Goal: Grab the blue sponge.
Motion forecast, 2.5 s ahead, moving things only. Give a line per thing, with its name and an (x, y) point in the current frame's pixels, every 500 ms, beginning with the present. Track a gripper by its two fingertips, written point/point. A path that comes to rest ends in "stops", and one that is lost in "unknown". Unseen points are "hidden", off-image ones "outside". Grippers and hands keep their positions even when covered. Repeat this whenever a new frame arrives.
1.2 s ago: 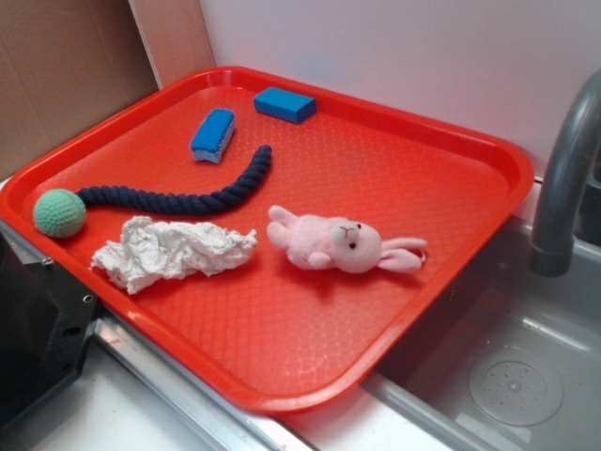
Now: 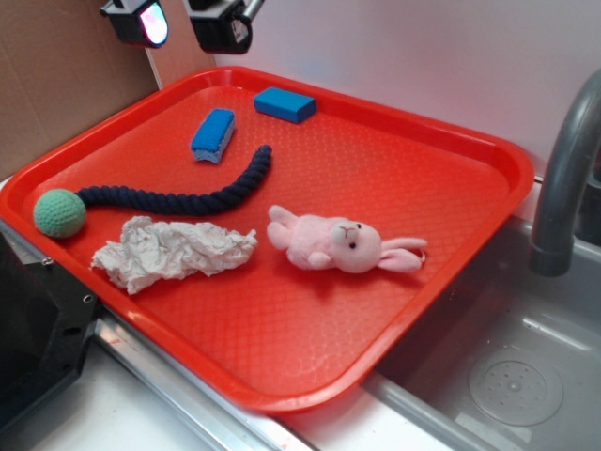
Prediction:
blue sponge: (213, 135) (213, 135) (216, 134) (176, 91) (102, 21) hidden
robot's right gripper: (160, 45)/(226, 48) (173, 93)/(235, 94) (197, 135)/(250, 139) (186, 135)/(223, 141) (116, 26)/(151, 29) outside

